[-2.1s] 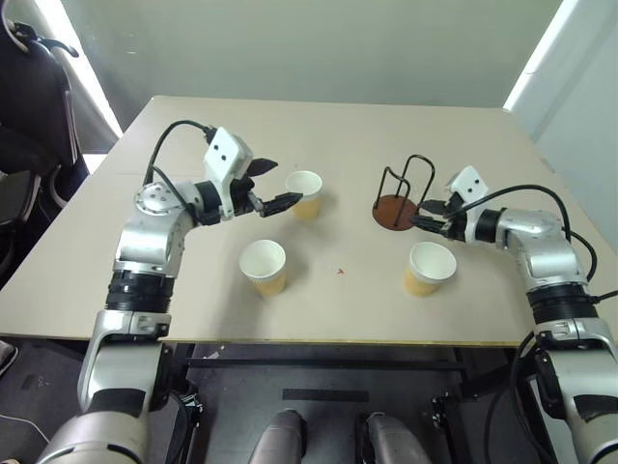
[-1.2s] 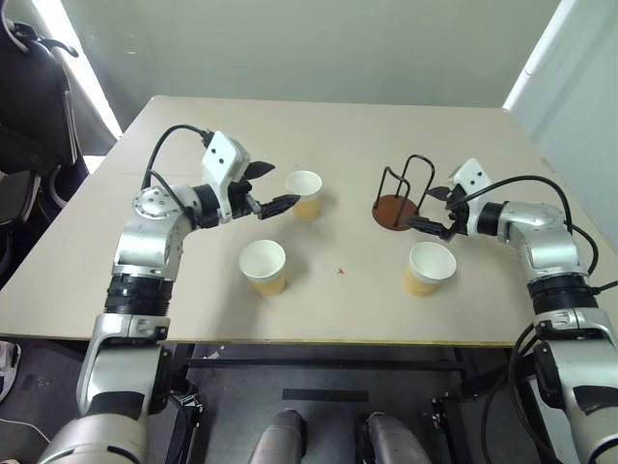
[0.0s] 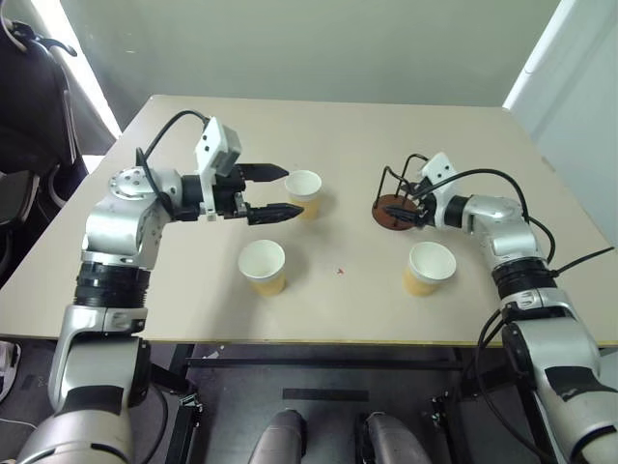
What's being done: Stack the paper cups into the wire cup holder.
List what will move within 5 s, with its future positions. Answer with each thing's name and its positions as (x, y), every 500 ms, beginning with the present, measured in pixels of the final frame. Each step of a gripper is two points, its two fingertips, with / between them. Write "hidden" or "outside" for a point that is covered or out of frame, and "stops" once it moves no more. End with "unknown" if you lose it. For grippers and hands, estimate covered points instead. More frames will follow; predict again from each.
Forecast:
wire cup holder with wooden base: (401, 195) (391, 210) (378, 219) (353, 255) (352, 261) stops
left gripper: (289, 173)/(304, 209) (292, 183)/(302, 219) (285, 208)/(286, 247) (285, 222)/(282, 263) (282, 231)/(277, 273) (282, 234)/(278, 277) (285, 236)/(280, 278) (292, 236)/(287, 277) stops
right gripper: (401, 187)/(382, 208) (382, 206)/(377, 213) (370, 224)/(366, 230) (347, 266)/(347, 273) (345, 272)/(347, 279) (347, 260)/(350, 283) (350, 239)/(354, 286) (388, 232)/(398, 286) (401, 255)/(417, 300) (408, 264)/(415, 285) (411, 273)/(414, 277)

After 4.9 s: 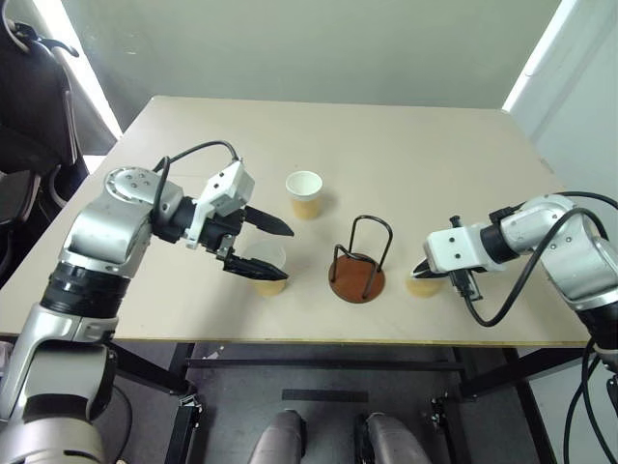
yellow and white paper cup: (432, 270) (432, 270) (428, 255) (418, 218) (384, 201) (371, 223) (348, 258) stops
left gripper: (295, 235)/(289, 276) (295, 235)/(289, 276) (295, 234)/(289, 276) (295, 233)/(290, 275) (299, 229)/(294, 271) (298, 231)/(292, 271) (296, 232)/(291, 273) (281, 225)/(274, 267) (258, 230)/(245, 274) (254, 248)/(236, 292) (258, 262)/(242, 298)
right gripper: (411, 273)/(414, 277) (411, 273)/(414, 277) (409, 254)/(411, 260) (403, 209)/(403, 216) (373, 191)/(374, 200) (357, 218)/(358, 225) (344, 216)/(355, 249) (360, 194)/(365, 228) (379, 202)/(384, 238) (387, 214)/(392, 248) (389, 211)/(393, 245)

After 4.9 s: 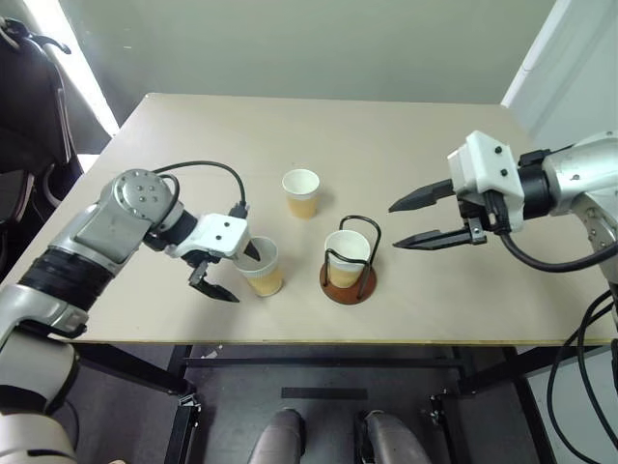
yellow and white paper cup: (259, 265) (257, 260) (257, 256) (290, 193) (316, 185) (334, 185) (345, 194) (345, 209) (343, 217) (343, 224) (350, 238)
left gripper: (260, 260)/(239, 302) (253, 269)/(250, 281) (253, 263)/(255, 271) (285, 200)/(288, 208) (309, 190)/(313, 200) (325, 190)/(329, 202) (336, 197)/(340, 211) (335, 211)/(340, 226) (335, 218)/(336, 235) (339, 220)/(332, 242) (345, 214)/(327, 253)
right gripper: (388, 211)/(392, 245) (393, 213)/(397, 246) (406, 210)/(408, 241) (417, 217)/(419, 247) (418, 220)/(420, 250) (417, 222)/(419, 251) (419, 227)/(420, 257) (421, 230)/(421, 260) stops

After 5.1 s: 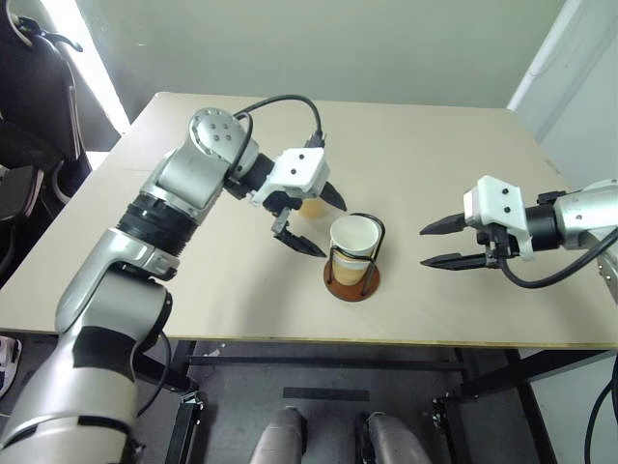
yellow and white paper cup: (304, 194) (304, 194) (304, 194) (304, 194) (304, 194) (304, 196) (304, 182) (354, 79) (359, 126) (350, 167) (348, 201)
left gripper: (347, 210)/(326, 256) (325, 192)/(310, 237) (304, 175)/(294, 218) (299, 175)/(290, 214) (299, 182)/(290, 218) (304, 195)/(297, 213) (303, 188)/(302, 194) (347, 94)/(354, 105) (343, 130)/(351, 147) (335, 167)/(342, 185) (334, 201)/(339, 218)
right gripper: (419, 233)/(420, 263) (417, 226)/(417, 255) (415, 218)/(414, 248) (412, 219)/(411, 249) (408, 223)/(408, 252) (409, 224)/(408, 253) (411, 226)/(411, 255) (410, 242)/(411, 271) (408, 238)/(408, 267) (421, 223)/(419, 252) (426, 217)/(425, 246)

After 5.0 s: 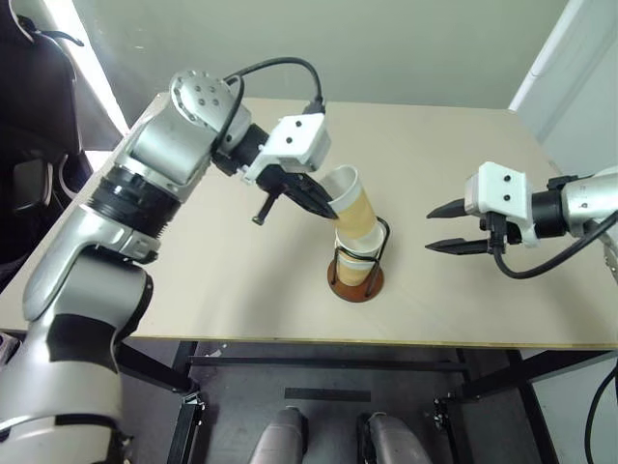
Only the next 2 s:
yellow and white paper cup: (348, 201) (362, 211) (361, 223) (360, 240) (357, 240)
left gripper: (334, 201)/(339, 218) (351, 210)/(354, 226) (352, 222)/(347, 237) (340, 174)/(334, 217) (296, 142)/(309, 187)
right gripper: (426, 217)/(425, 246) (426, 223)/(425, 253) (426, 225)/(424, 254) (424, 220)/(420, 248) (417, 211)/(413, 238)

